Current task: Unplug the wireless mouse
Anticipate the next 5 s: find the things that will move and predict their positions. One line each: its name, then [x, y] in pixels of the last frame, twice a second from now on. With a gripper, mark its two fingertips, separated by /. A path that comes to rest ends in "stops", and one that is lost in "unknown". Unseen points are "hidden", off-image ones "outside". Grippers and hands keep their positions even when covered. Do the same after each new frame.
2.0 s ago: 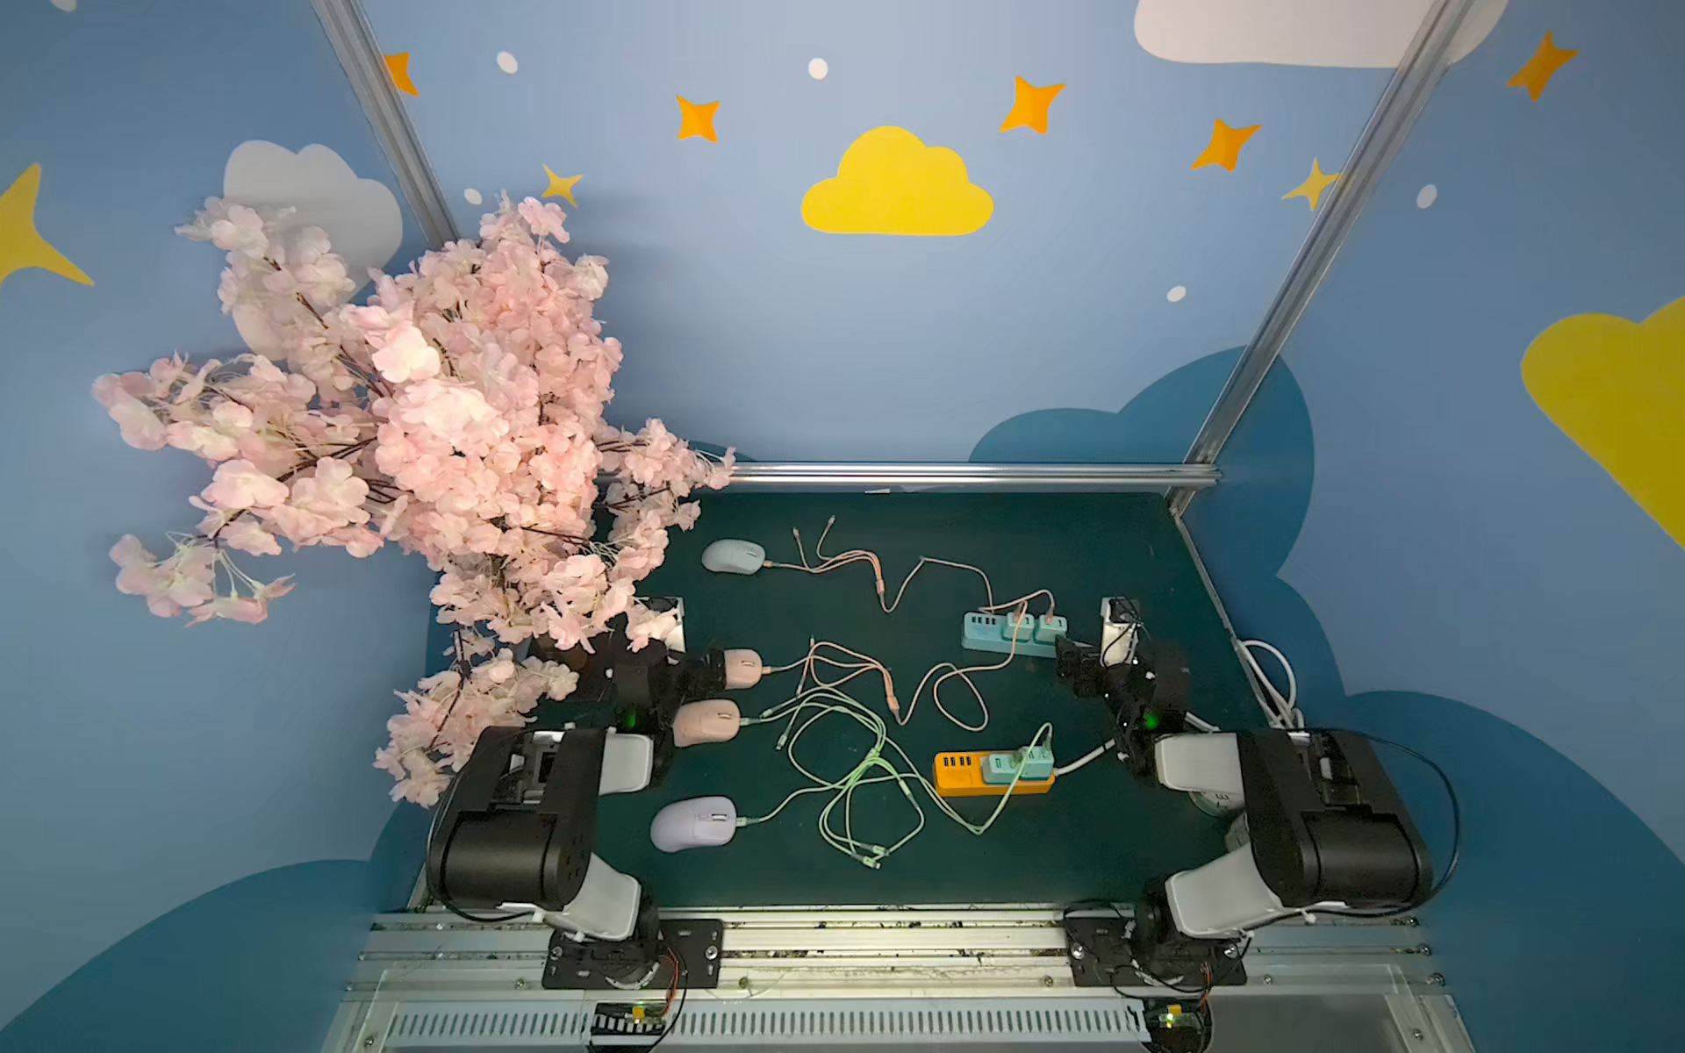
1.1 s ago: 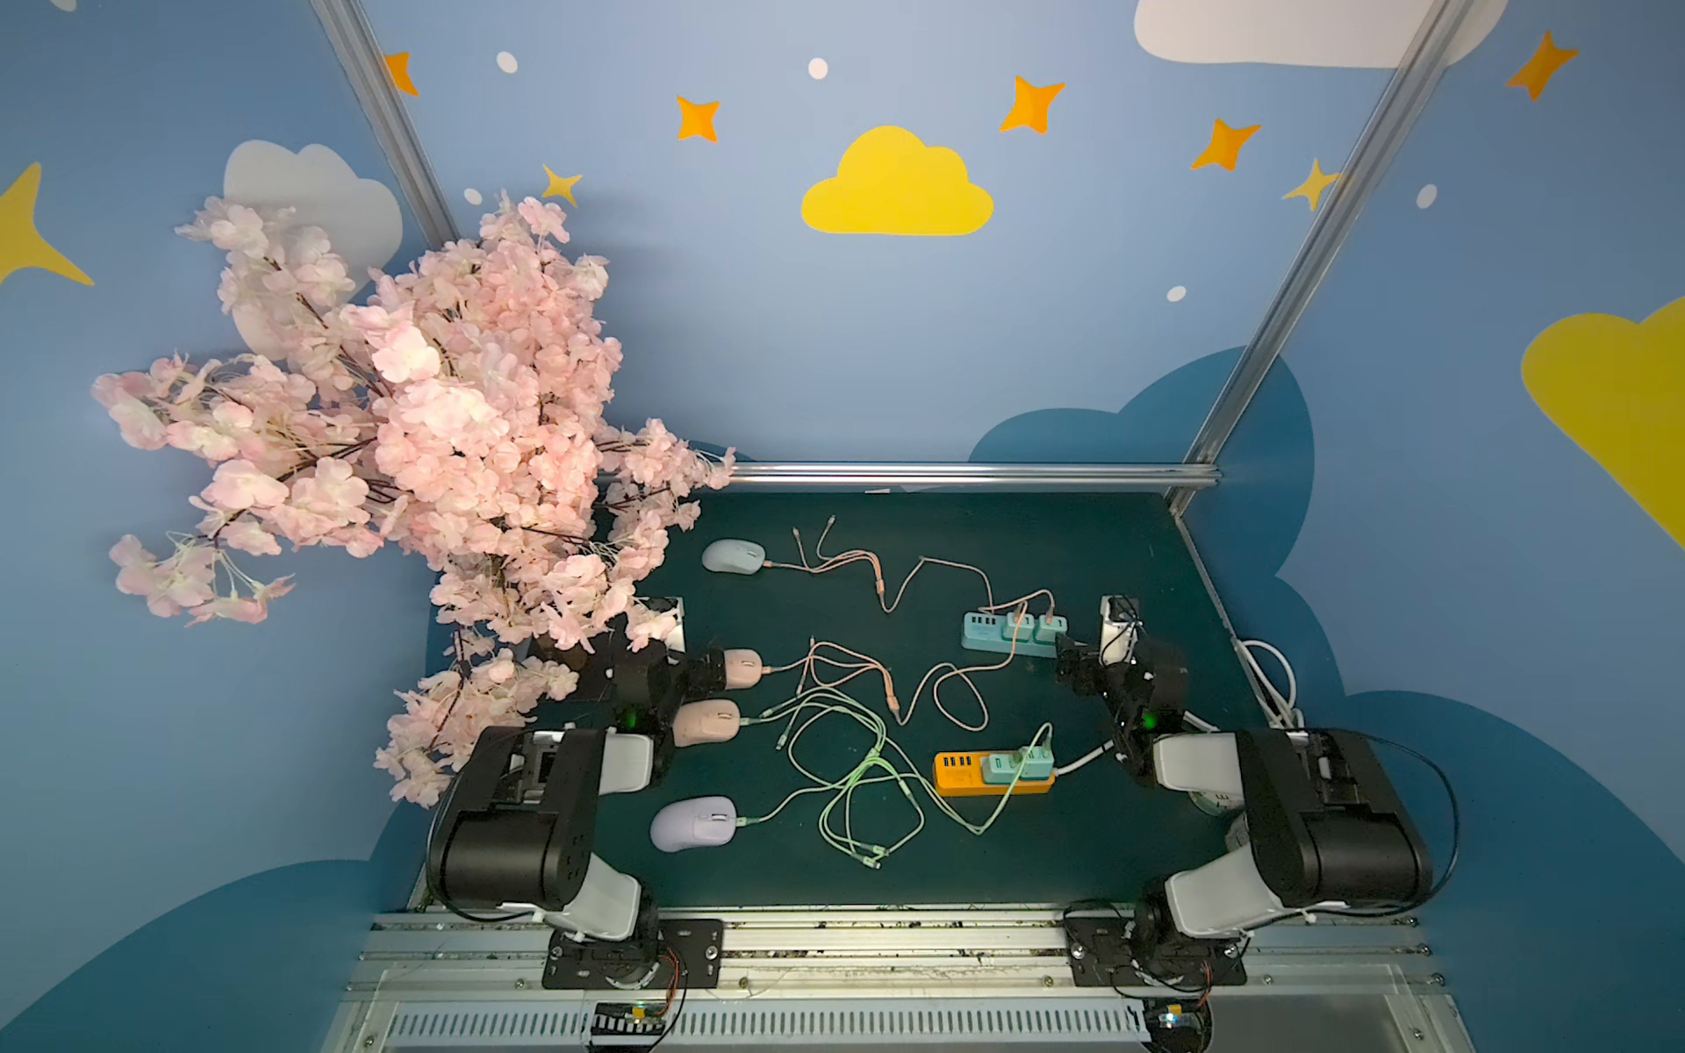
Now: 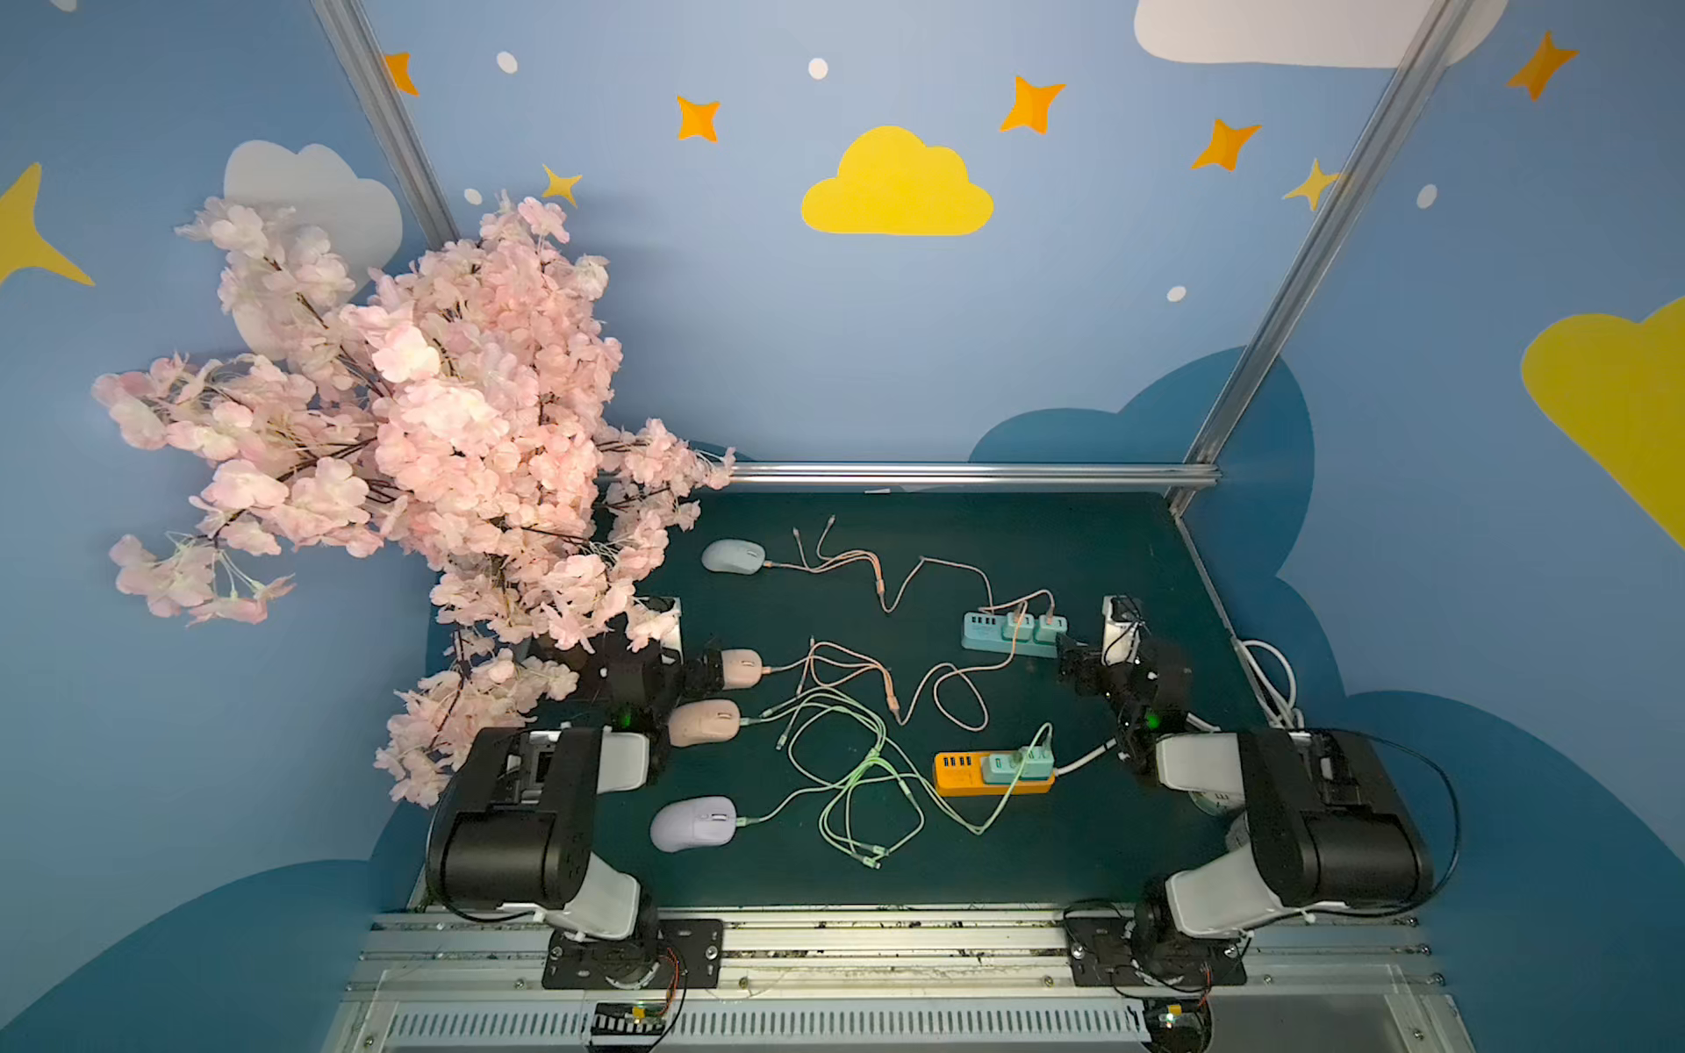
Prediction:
left gripper: [721, 655]/[721, 682] [724, 613]/[732, 661] [842, 695]/[827, 742] [822, 680]/[814, 722] [847, 670]/[836, 715] [899, 701]/[885, 743] [944, 739]/[926, 774] [970, 761]/[949, 794] [960, 763]/[944, 801] [965, 759]/[947, 797] [970, 756]/[958, 797]
right gripper: [1064, 645]/[1061, 677] [1077, 569]/[1071, 619] [1095, 621]/[1085, 661] [1035, 691]/[1036, 738] [1011, 729]/[1018, 779] [1012, 742]/[1025, 792] [1015, 754]/[1034, 801] [1017, 763]/[1041, 808] [1021, 777]/[1049, 821] stops

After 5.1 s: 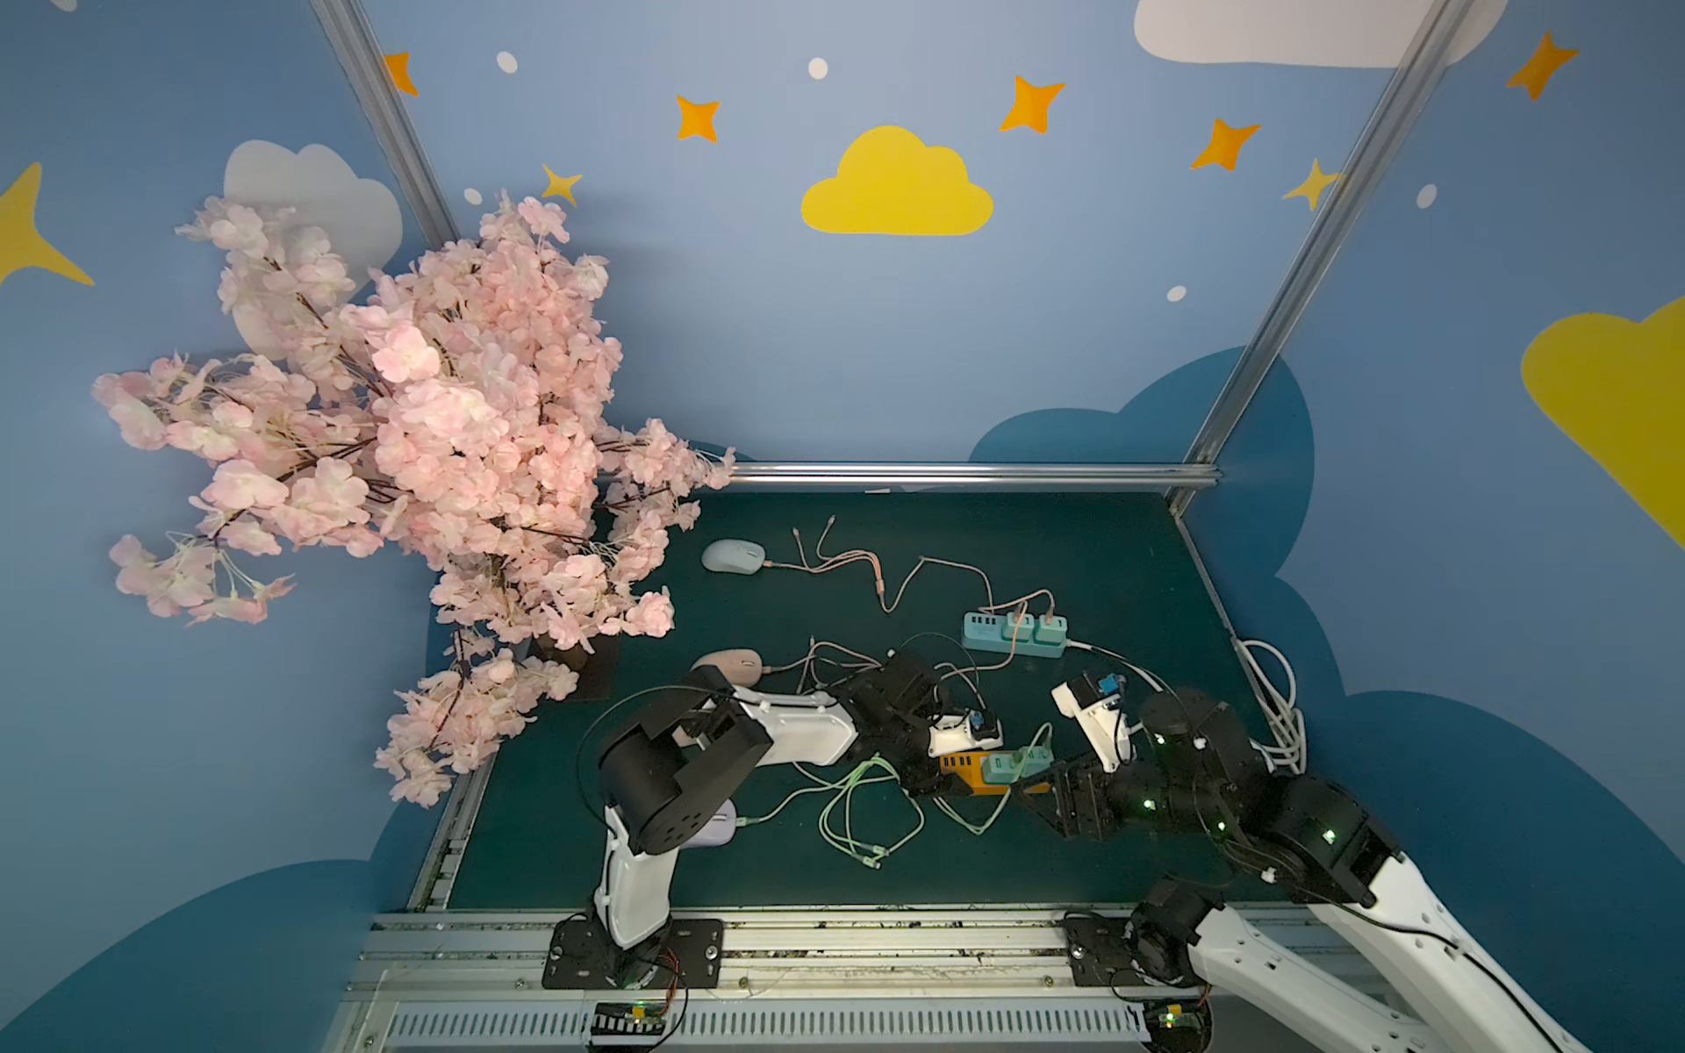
left gripper: [972, 756]/[961, 798] [977, 748]/[965, 788] [976, 742]/[965, 781] [974, 738]/[962, 781] [973, 738]/[960, 782] [965, 733]/[950, 774] [953, 721]/[934, 759] [954, 716]/[934, 753] [969, 716]/[946, 753] stops
right gripper: [1024, 782]/[1056, 829] [1018, 778]/[1052, 822] [1000, 740]/[1024, 782] [990, 700]/[1004, 739] [1000, 698]/[1016, 734] [1008, 698]/[1025, 734] [1004, 703]/[1022, 734] [1003, 727]/[1025, 753] stops

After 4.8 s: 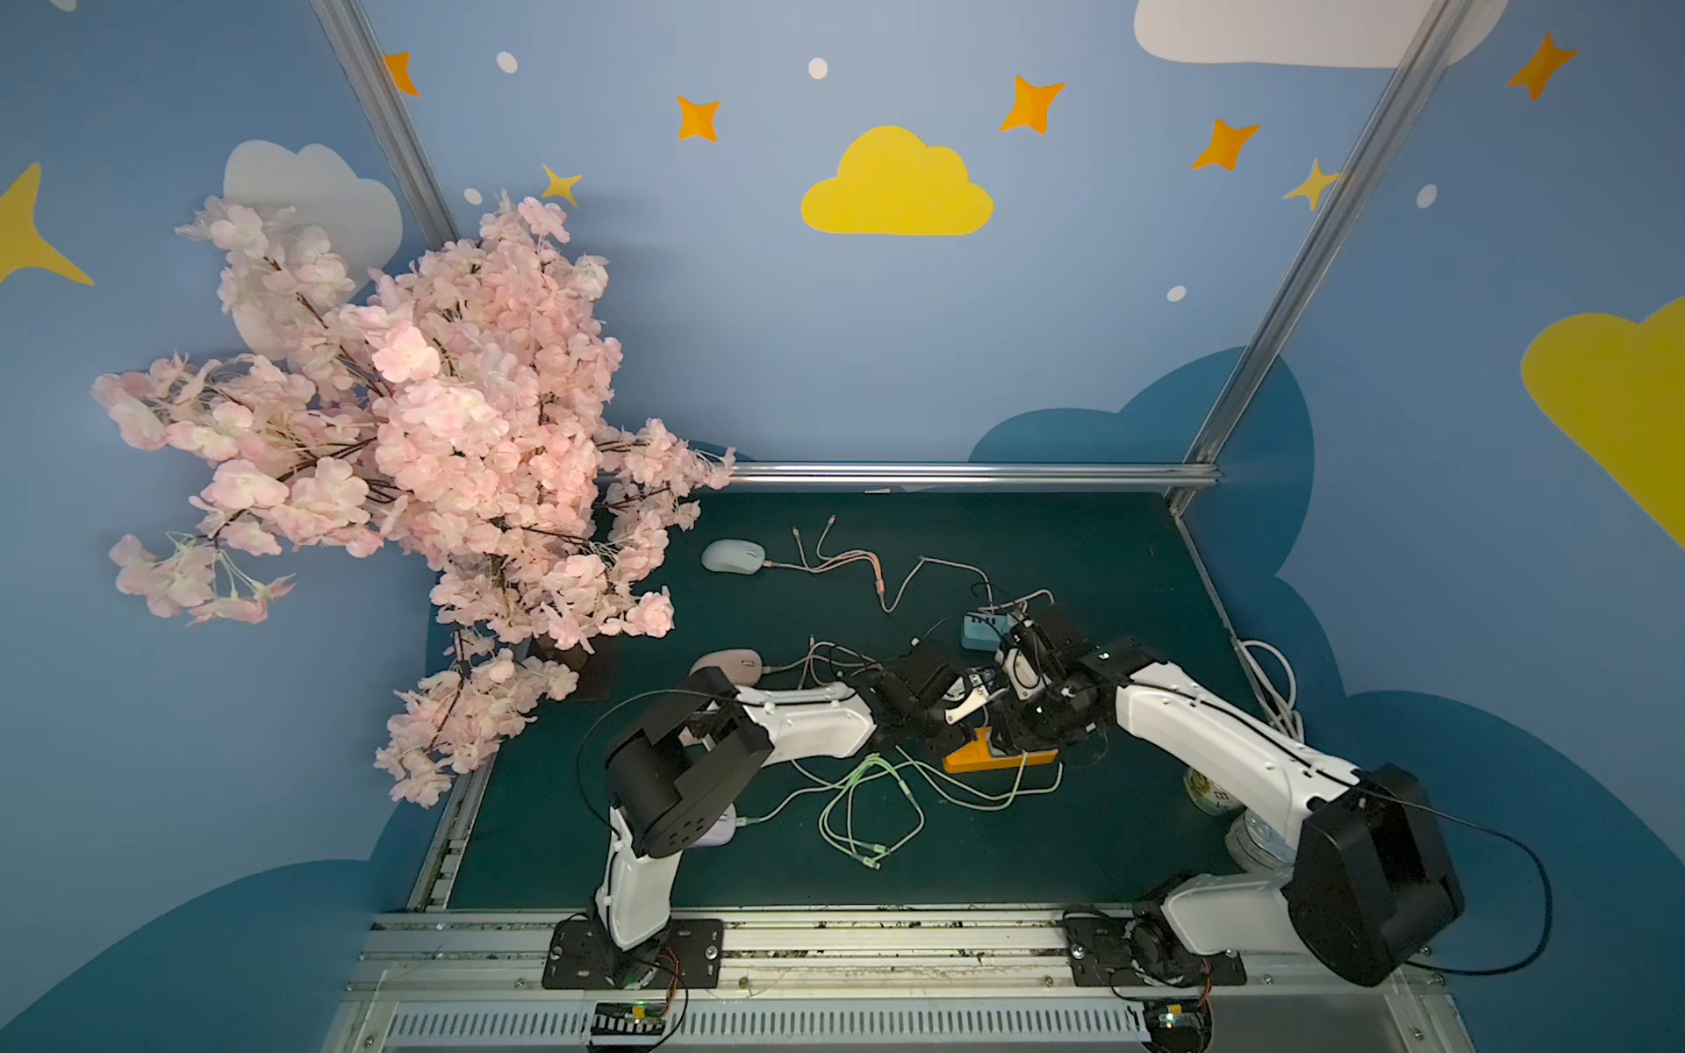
right gripper: [993, 727]/[1016, 753] [993, 727]/[1016, 753] [1008, 732]/[1032, 758] [1010, 736]/[1034, 762] [1008, 741]/[1032, 766] [1003, 748]/[1027, 771] [1007, 748]/[1031, 771] [1008, 743]/[1032, 766] [1007, 724]/[1030, 744] [1002, 727]/[1021, 753] [1001, 757]/[1018, 788]

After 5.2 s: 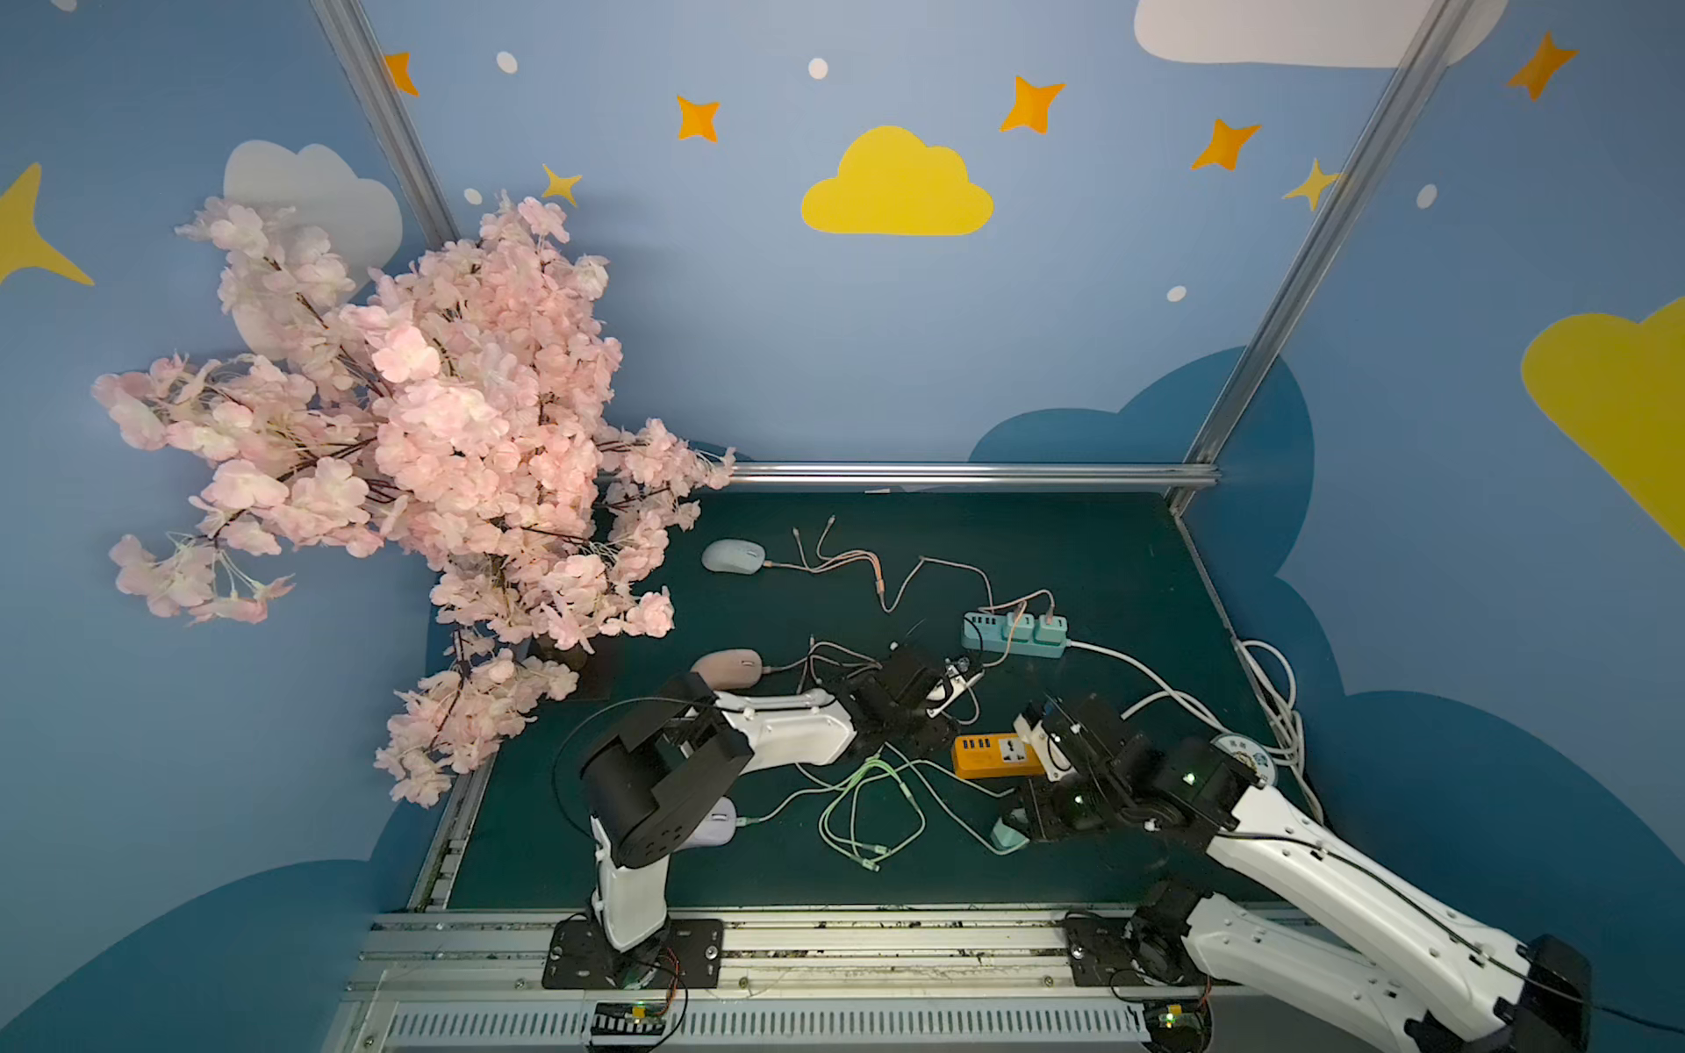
teal charger plug: [1011, 835] [1058, 833] [1077, 832] [1067, 843] [1053, 864] [1053, 866] [1053, 866] [1072, 844] [1097, 817] [1110, 800] [1108, 800]
left gripper: [964, 727]/[948, 758] [982, 741]/[965, 775] [996, 752]/[976, 786] [994, 749]/[973, 783] [989, 742]/[968, 776] [972, 727]/[953, 761] [969, 724]/[951, 758] [972, 726]/[953, 759] [975, 728]/[956, 760] [963, 720]/[945, 756] [927, 697]/[913, 742]
right gripper: [1008, 813]/[1027, 842] [1054, 816]/[1072, 848] [1071, 817]/[1087, 849] [1068, 812]/[1085, 848] [1058, 818]/[1077, 853] [1045, 836]/[1066, 866] [1041, 854]/[1066, 875] [1059, 834]/[1085, 856] [1083, 803]/[1108, 829] [1081, 772]/[1103, 805] [1037, 742]/[1058, 782]

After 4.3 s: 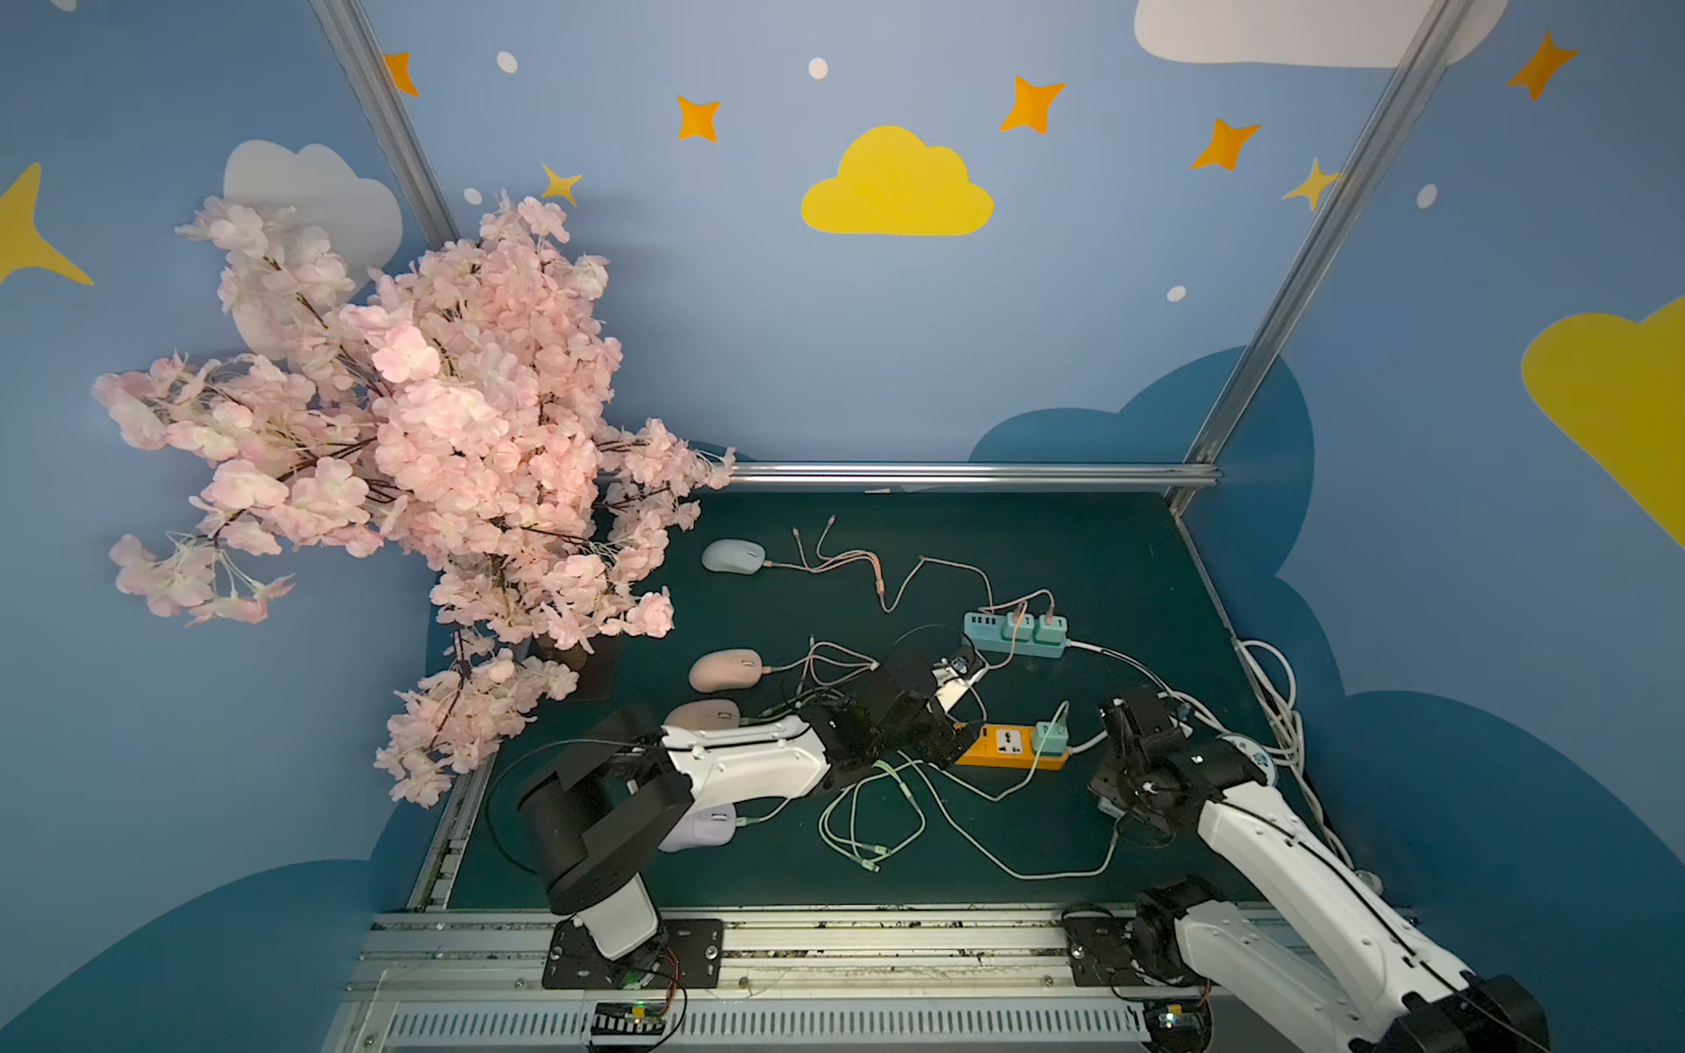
left gripper: [977, 729]/[958, 761] [941, 706]/[926, 748] [906, 683]/[894, 734] [833, 697]/[830, 750] [743, 742]/[751, 787] [726, 737]/[737, 784] [721, 734]/[732, 784] [737, 729]/[745, 777] stops
right gripper: [1098, 784]/[1122, 813] [1054, 754]/[1076, 791] [1011, 724]/[1030, 769] [931, 747]/[953, 785] [824, 813]/[850, 831] [821, 807]/[849, 825] [850, 792]/[877, 811] [800, 774]/[829, 792] [822, 786]/[851, 804] [828, 794]/[857, 812] [816, 803]/[845, 821]

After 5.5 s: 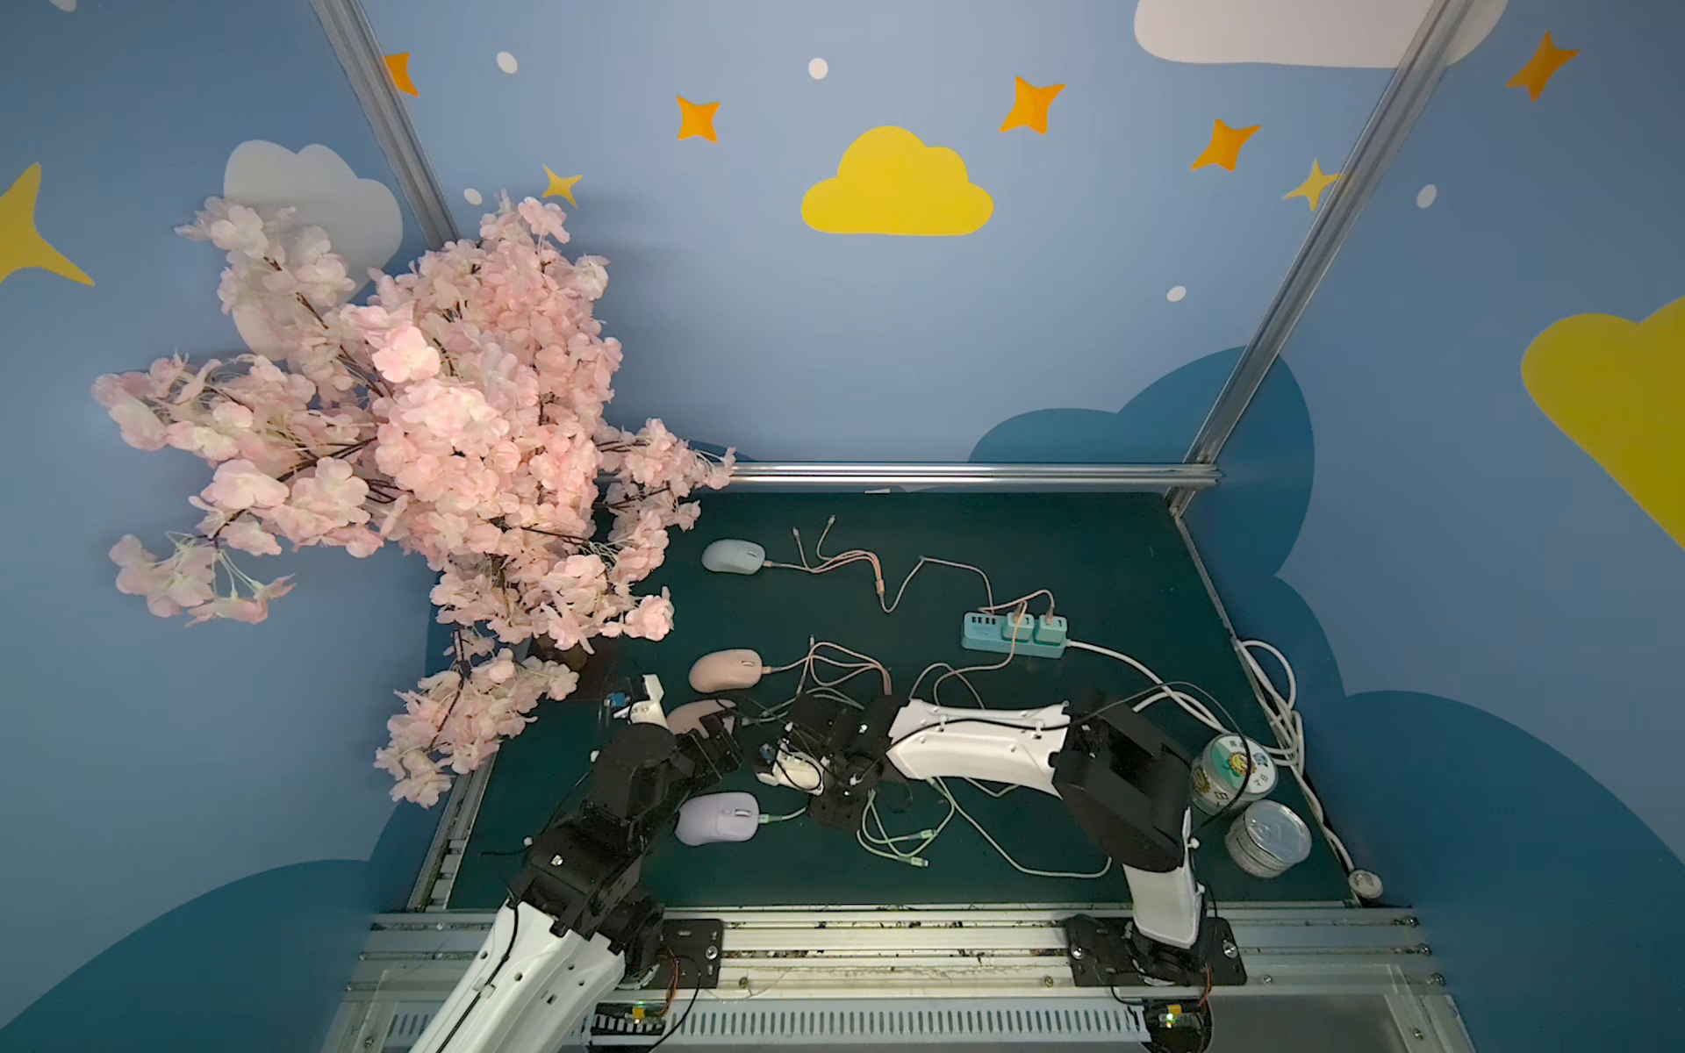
lavender wireless mouse: [719, 819] [719, 819] [756, 808] [810, 786] [846, 765] [877, 705] [836, 737] [845, 724] [849, 714] [834, 708] [833, 721]
left gripper: [729, 716]/[737, 763] [729, 716]/[737, 763] [756, 729]/[764, 772] [819, 751]/[800, 801] [848, 764]/[812, 820] [846, 764]/[816, 819] [856, 760]/[827, 808] [857, 746]/[828, 792] [855, 734]/[826, 779] stops
right gripper: [808, 808]/[837, 827] [816, 808]/[845, 827] [862, 777]/[887, 795] [898, 740]/[920, 758] [890, 709]/[908, 732] [887, 683]/[903, 705] [882, 690]/[898, 712] [882, 693]/[898, 716] [880, 697]/[898, 720] [883, 703]/[902, 727] [894, 731]/[915, 754]

